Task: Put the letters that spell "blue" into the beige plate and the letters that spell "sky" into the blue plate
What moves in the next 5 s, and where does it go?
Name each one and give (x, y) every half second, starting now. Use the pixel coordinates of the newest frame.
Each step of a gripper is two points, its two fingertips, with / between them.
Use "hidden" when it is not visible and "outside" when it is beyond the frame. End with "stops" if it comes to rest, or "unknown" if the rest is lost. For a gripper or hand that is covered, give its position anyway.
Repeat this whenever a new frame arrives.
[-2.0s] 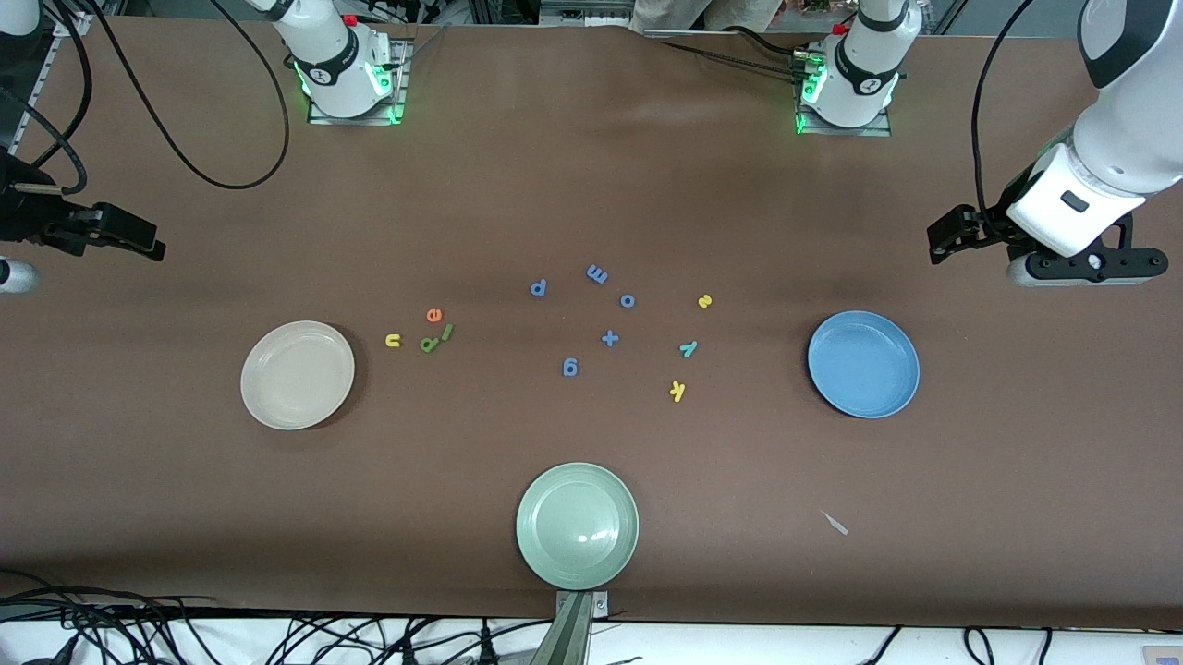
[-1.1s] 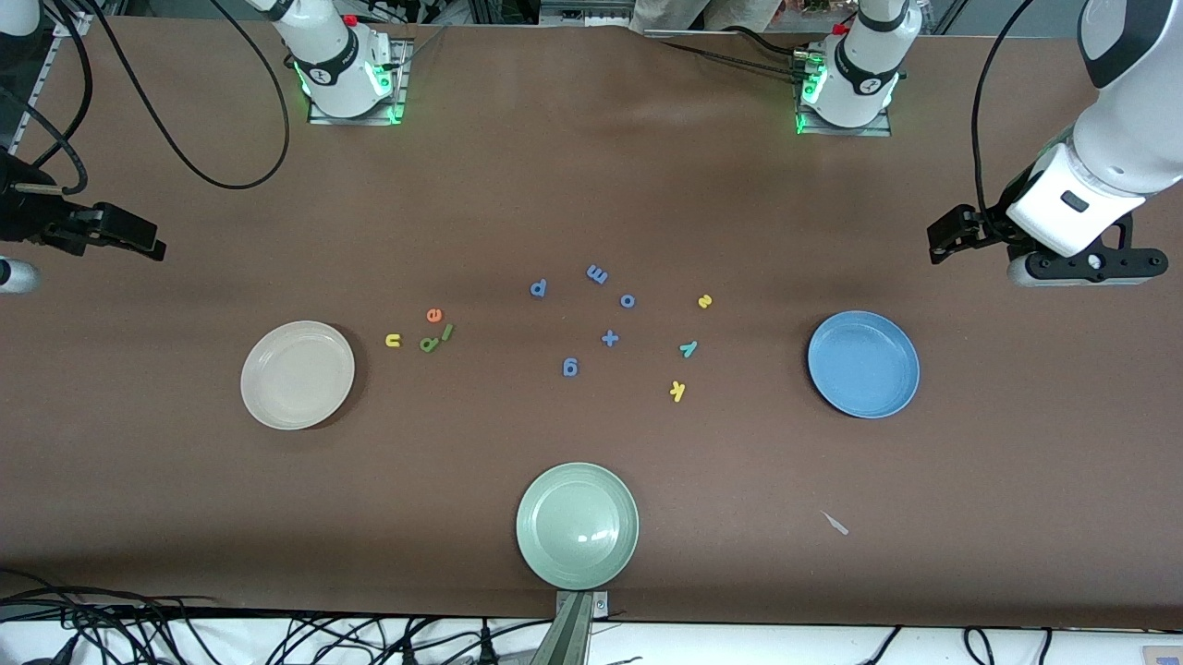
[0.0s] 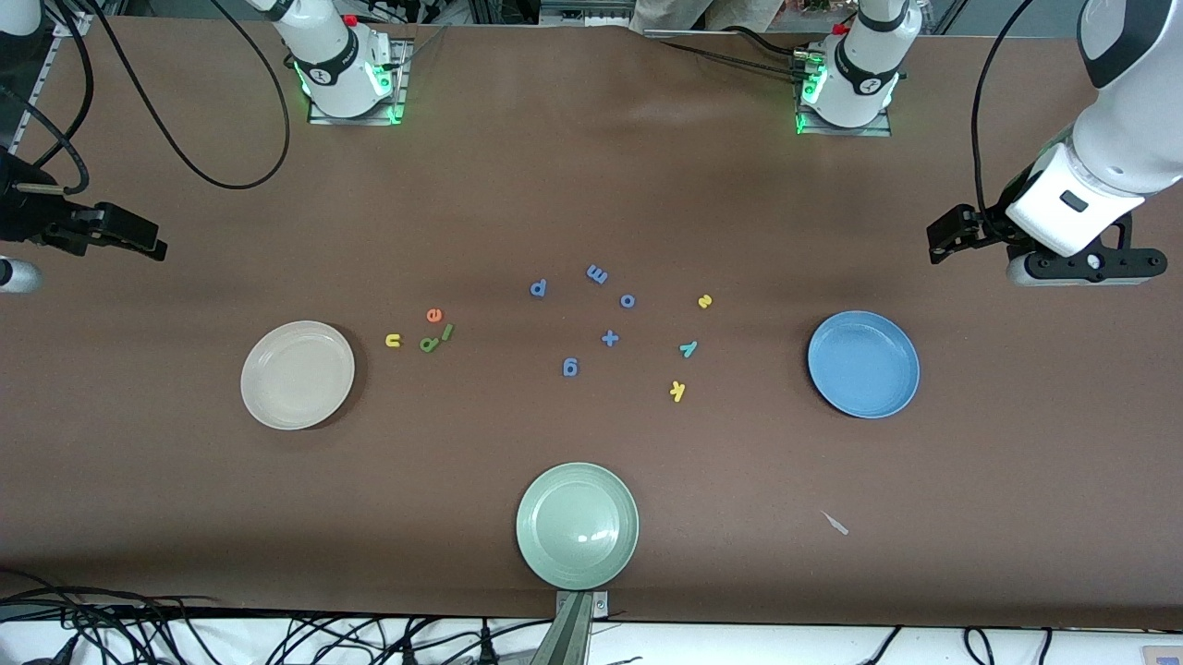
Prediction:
robot's right gripper: (89, 250)/(161, 254) (89, 250)/(161, 254) (89, 250)/(161, 254) (89, 250)/(161, 254) (88, 249)/(160, 254) (87, 250)/(159, 254) (89, 250)/(160, 255) (106, 258)/(176, 262) (162, 281)/(227, 282) (185, 288)/(247, 288) (264, 328)/(319, 325)

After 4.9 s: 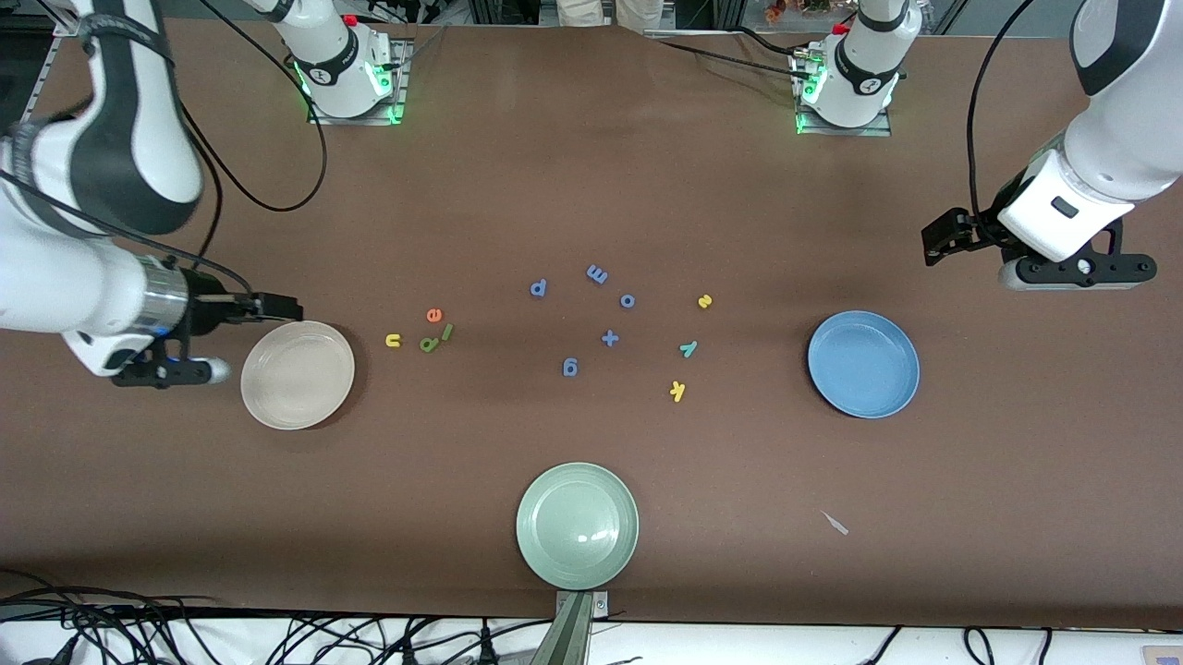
yellow letter u: (392, 340) (392, 340) (392, 340) (392, 340) hidden hidden hidden hidden hidden hidden (344, 355)
robot's left gripper: (929, 258)/(1000, 257) (855, 265)/(921, 272) (755, 298)/(809, 312) (708, 298)/(755, 316) (687, 284)/(729, 305) (690, 285)/(725, 303) (698, 296)/(720, 308) (706, 302)/(716, 308) (786, 340)/(796, 347) (835, 354)/(862, 369) (765, 353)/(814, 374)
robot's right gripper: (242, 317)/(298, 314) (308, 347)/(361, 344) (328, 364)/(379, 363) (354, 361)/(401, 362) (362, 349)/(406, 351) (367, 341)/(405, 344) (380, 342)/(396, 343) (379, 342)/(392, 343) (313, 356)/(328, 355) (303, 356)/(333, 354) (387, 342)/(416, 348)

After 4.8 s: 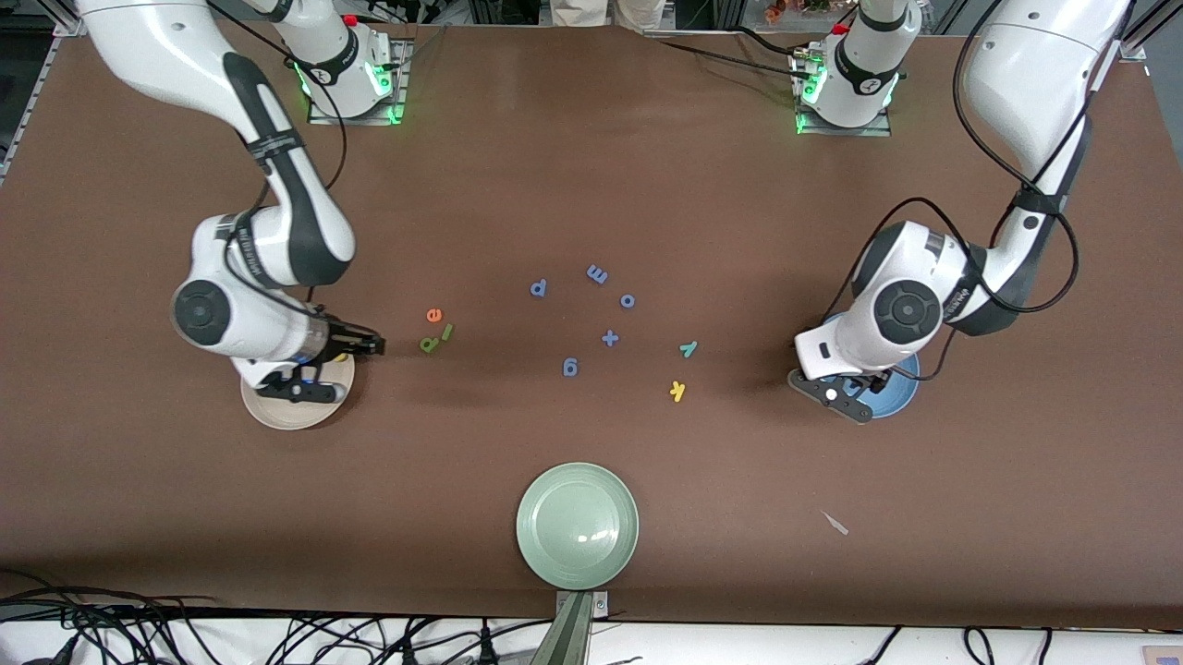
green letter b: (429, 344) hidden hidden hidden hidden hidden hidden hidden hidden (335, 379) (335, 379)
robot's left gripper: (803, 355)/(849, 380) (690, 334)/(736, 353) (674, 346)/(718, 362) (669, 347)/(700, 360) (673, 348)/(698, 358) (674, 344)/(694, 352) (684, 350)/(696, 355) (758, 369)/(771, 374) (874, 381)/(886, 389) (861, 367)/(900, 393) (773, 378)/(818, 409)
robot's right gripper: (352, 347)/(382, 350) (410, 341)/(440, 350) (412, 340)/(442, 350) (414, 338)/(441, 348) (422, 342)/(434, 347) (386, 347)/(399, 351) (320, 355)/(337, 357) (336, 351)/(363, 355) (408, 343)/(434, 351) (421, 340)/(447, 348) (436, 334)/(461, 343)

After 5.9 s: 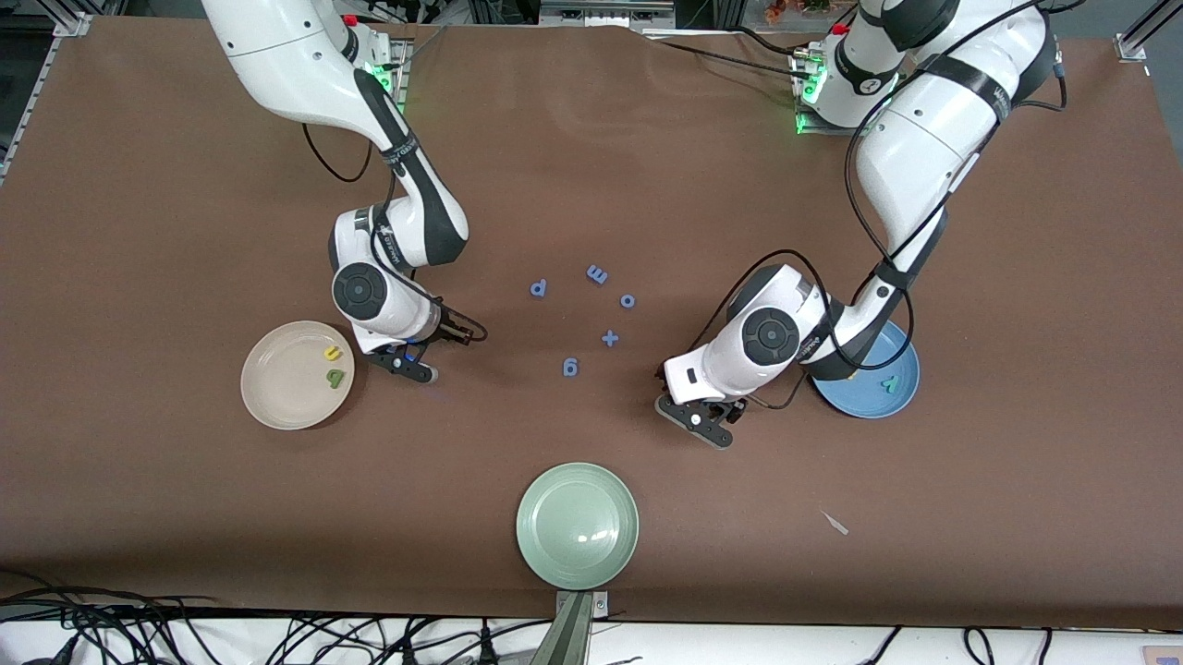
robot's left gripper: (667, 385)/(709, 411) (665, 386)/(702, 409) (669, 390)/(682, 399) (681, 391)/(693, 399) (789, 398)/(802, 406) (847, 377)/(863, 386) (840, 368)/(887, 395) (858, 361)/(914, 393) (897, 326)/(963, 357) (944, 329)/(1015, 357) (974, 315)/(1051, 344)
robot's right gripper: (447, 331)/(459, 335) (447, 334)/(451, 335) (364, 337)/(369, 338) (296, 336)/(308, 336) (303, 336)/(330, 337) (349, 329)/(376, 333) (383, 322)/(411, 329) (417, 315)/(446, 323) stops

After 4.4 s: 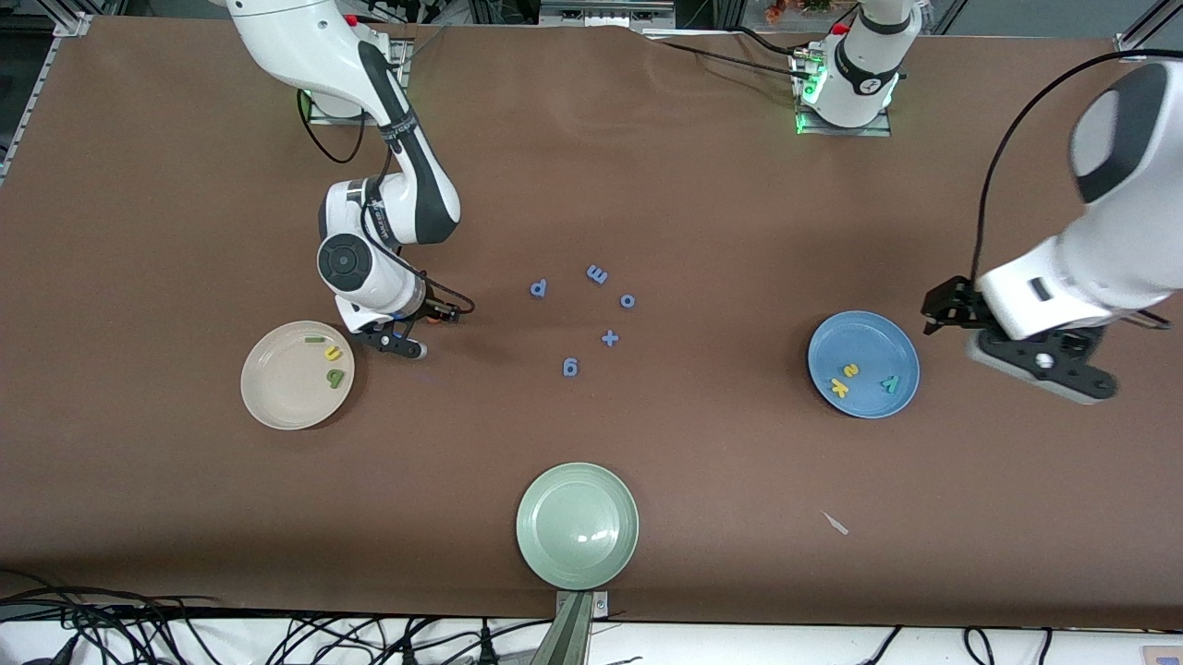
robot's left gripper: (929, 327)/(1000, 356) (983, 326)/(1061, 354) (954, 301)/(1035, 320) (955, 266)/(1030, 281) (947, 246)/(1019, 258) (952, 237)/(1024, 249) (952, 233)/(1024, 244) (954, 223)/(1025, 234) stops
robot's right gripper: (423, 309)/(451, 317) (421, 312)/(448, 320) (422, 313)/(447, 320) (424, 314)/(443, 320) (426, 314)/(441, 318) (419, 318)/(432, 321) (336, 331)/(350, 332) (288, 339)/(319, 340) (284, 342)/(321, 343) (240, 330)/(283, 332) (200, 315)/(245, 317)

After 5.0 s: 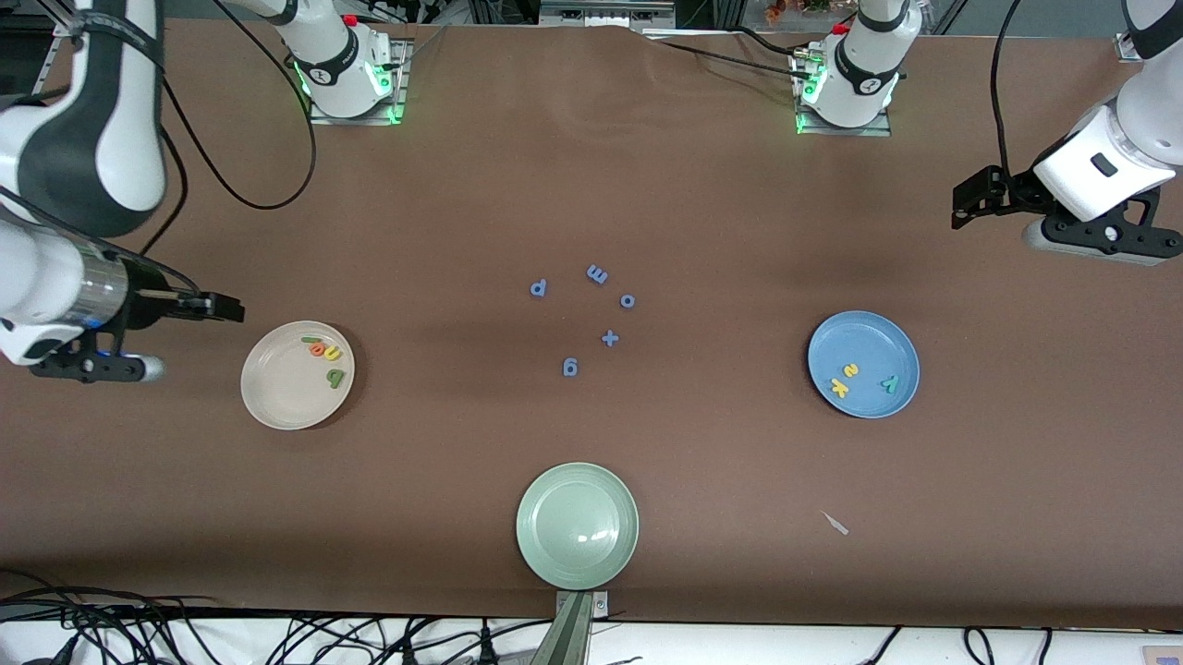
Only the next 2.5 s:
robot's right gripper: (195, 312)/(240, 314) (138, 259)/(183, 263) (120, 214)/(167, 217) (109, 212)/(172, 215) (97, 216)/(166, 220) (94, 226)/(166, 228)

